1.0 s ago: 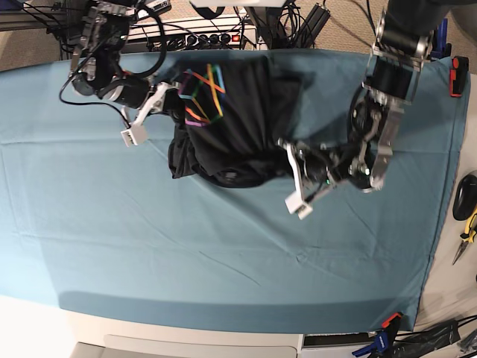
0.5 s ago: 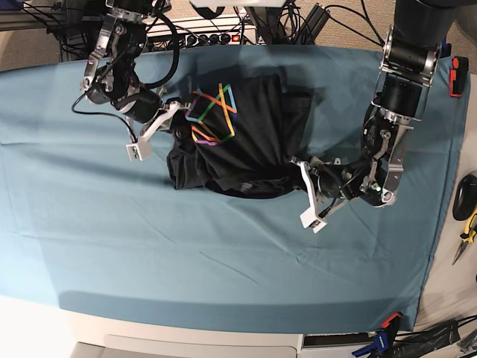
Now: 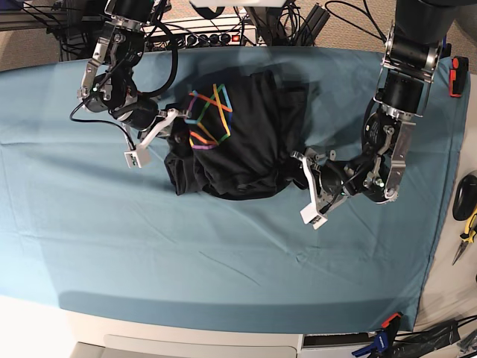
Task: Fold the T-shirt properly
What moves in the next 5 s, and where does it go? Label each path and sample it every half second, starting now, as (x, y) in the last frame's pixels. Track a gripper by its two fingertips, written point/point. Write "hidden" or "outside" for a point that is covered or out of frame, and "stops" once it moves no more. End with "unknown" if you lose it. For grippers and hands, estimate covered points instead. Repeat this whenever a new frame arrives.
robot's left gripper: (300, 182)/(287, 174) (338, 214)/(323, 203) (292, 182)/(291, 182) (261, 129)/(261, 129) (258, 115)/(258, 115) (282, 113)/(281, 113) (355, 153)/(355, 153) (419, 68)/(419, 68) outside outside outside
robot's right gripper: (194, 130)/(184, 131) (151, 165)/(138, 165) (212, 166)/(212, 166) (220, 164)/(220, 164) (218, 169)/(218, 169) (181, 185)/(181, 185) (161, 185)/(160, 185) (108, 81)/(107, 82) outside outside (159, 16)/(159, 16)

